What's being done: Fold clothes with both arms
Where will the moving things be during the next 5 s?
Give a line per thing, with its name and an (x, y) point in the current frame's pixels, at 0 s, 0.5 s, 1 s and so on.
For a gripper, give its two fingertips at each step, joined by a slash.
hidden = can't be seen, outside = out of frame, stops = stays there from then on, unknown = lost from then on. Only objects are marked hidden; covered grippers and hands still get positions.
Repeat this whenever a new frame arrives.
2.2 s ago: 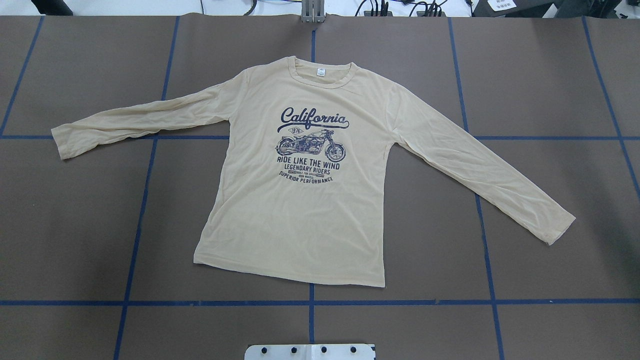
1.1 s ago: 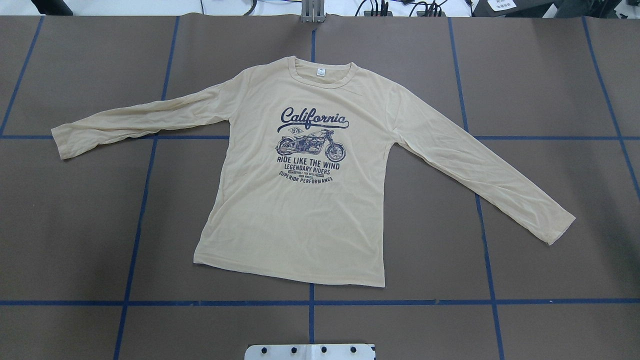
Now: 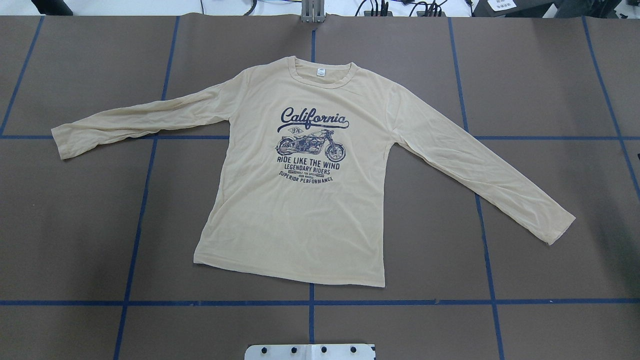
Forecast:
cream long-sleeve shirt: (312, 169) (312, 169) (312, 169) (312, 169) (312, 169) (312, 169) (312, 169) (312, 169) (305, 166) (291, 166) (284, 167)
robot's right gripper: (638, 161)/outside (586, 181)/(619, 185) (564, 203)/(597, 209) (563, 214)/(595, 220) (560, 216)/(590, 222) (561, 218)/(586, 223) (571, 222)/(572, 222) (569, 200)/(569, 200) (480, 129)/(480, 130) (357, 86)/(357, 86) (274, 68)/(274, 68)

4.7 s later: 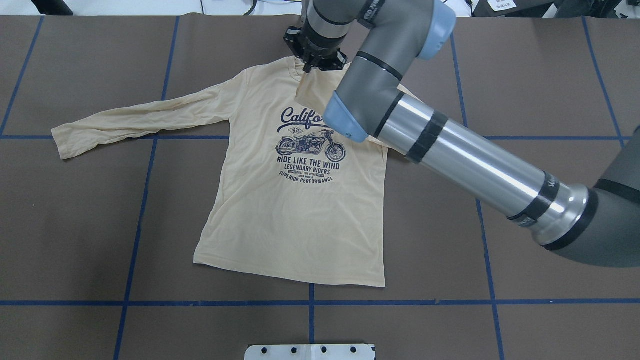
robot's left gripper: outside outside outside outside outside/(7, 104) (44, 111)/(63, 118) (56, 134)/(69, 138) (35, 122)/(48, 125) (33, 119)/(47, 122) (37, 123)/(50, 125) (42, 129)/(54, 130)
robot's right gripper: (309, 71)/(309, 71) (256, 66)/(256, 66) (237, 58)/(241, 60) (225, 46)/(255, 65) (299, 73)/(334, 92) (386, 101)/(420, 114) (402, 104)/(436, 117) (402, 104)/(437, 117) (403, 104)/(438, 117) (407, 108)/(442, 121) (411, 110)/(445, 123)

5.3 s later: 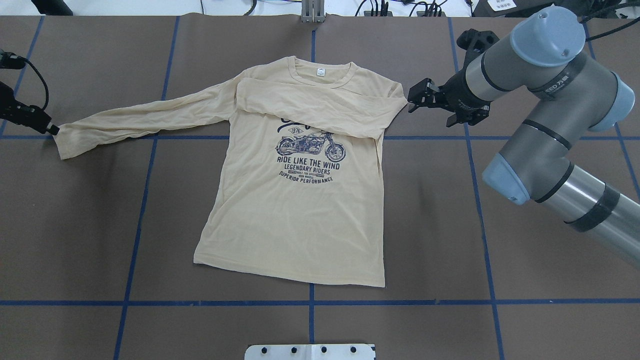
cream long-sleeve shirt: (283, 167) (283, 167) (283, 167) (284, 167) (291, 167) (300, 169) stops
robot's left gripper: (46, 132)/(57, 133) (50, 134)/(60, 136) (59, 134)/(60, 134) (85, 115)/(85, 115) (169, 91)/(169, 91) (291, 73)/(291, 73) (352, 71)/(352, 71) (373, 82)/(374, 81) (357, 95)/(382, 75) (247, 120)/(271, 104) (194, 117)/(217, 105)
robot's right gripper: (411, 110)/(446, 123) (413, 110)/(448, 123) (414, 111)/(449, 124) (430, 115)/(465, 128) (482, 115)/(517, 124) (521, 121)/(557, 125) (531, 125)/(566, 128) (525, 122)/(558, 127) (468, 132)/(499, 146) (385, 193)/(416, 213) (356, 251)/(385, 274)

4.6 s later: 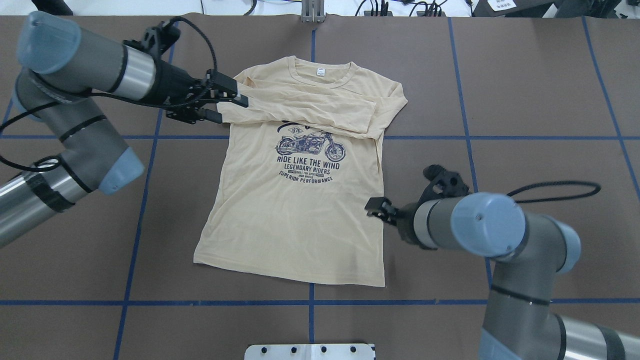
cream long-sleeve shirt: (303, 171) (303, 171) (303, 171) (303, 171) (303, 171) (303, 171) (303, 171) (303, 171) (304, 172) (310, 178) (318, 187)
robot's left gripper: (228, 120)/(251, 105) (193, 117)/(216, 104) (191, 117)/(214, 104) (190, 118)/(213, 105) (189, 119)/(212, 107) (189, 120)/(212, 107) (190, 120)/(213, 107) (190, 120)/(213, 108) (191, 120)/(214, 105) (195, 163)/(220, 146) (211, 234)/(244, 215)
robot's right gripper: (375, 208)/(406, 229) (355, 255)/(384, 278) (359, 260)/(388, 283) (360, 263)/(389, 286) (361, 267)/(388, 289) (363, 270)/(388, 290) (371, 277)/(379, 283) (376, 282)/(376, 282) (387, 285)/(387, 285) (407, 298)/(407, 298) (421, 303)/(421, 303)

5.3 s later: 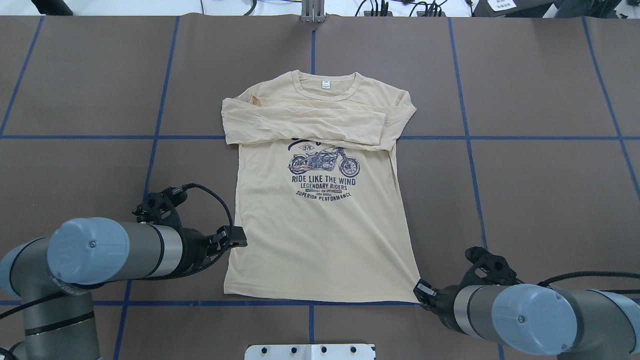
cream long-sleeve shirt: (320, 189) (320, 189) (320, 189) (320, 189) (320, 189) (320, 189) (322, 192) (326, 204) (327, 200) (326, 176) (325, 162)
robot's left gripper: (211, 258)/(244, 241) (209, 282)/(238, 265) (213, 293)/(240, 276) (218, 299)/(242, 284) (220, 298)/(241, 285) (225, 295)/(236, 288) (232, 290)/(233, 290) (237, 310)/(237, 310) (244, 314)/(244, 314) (236, 216)/(237, 216) (230, 141)/(230, 141)
robot's right gripper: (425, 303)/(425, 303) (425, 304)/(425, 304) (425, 304)/(425, 304) (425, 304)/(425, 304) (424, 304)/(424, 304) (424, 304)/(424, 304) (424, 305)/(424, 305) (434, 318)/(434, 318) (436, 312)/(436, 312) (431, 216)/(431, 216) (419, 139)/(419, 139)

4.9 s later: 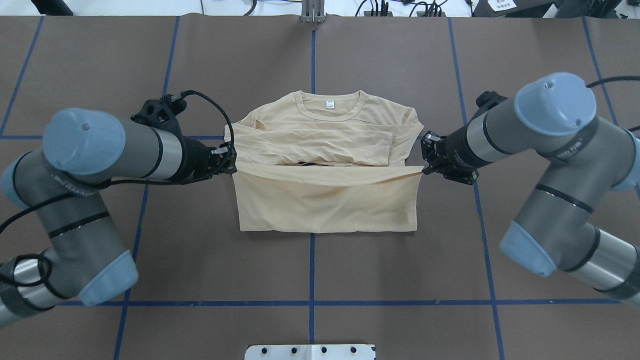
cream long-sleeve shirt: (326, 164) (324, 154) (324, 150) (324, 147) (324, 145) (324, 145) (324, 145) (324, 145) (324, 145) (326, 147) (332, 152)
robot's left gripper: (232, 152)/(232, 152) (232, 117)/(232, 117) (240, 104)/(240, 104) (242, 98)/(242, 98) (242, 98)/(243, 97) (238, 97)/(247, 91) (233, 79)/(243, 72) (223, 74)/(233, 67) (220, 76)/(230, 69) (217, 78)/(227, 71) (215, 79)/(225, 73)
robot's right gripper: (422, 153)/(422, 153) (418, 113)/(418, 113) (404, 96)/(404, 96) (408, 93)/(408, 93) (403, 89)/(403, 89) (393, 82)/(406, 89) (405, 112)/(425, 126) (406, 154)/(428, 173) (396, 174)/(418, 192) (397, 179)/(413, 192) (405, 185)/(406, 185)

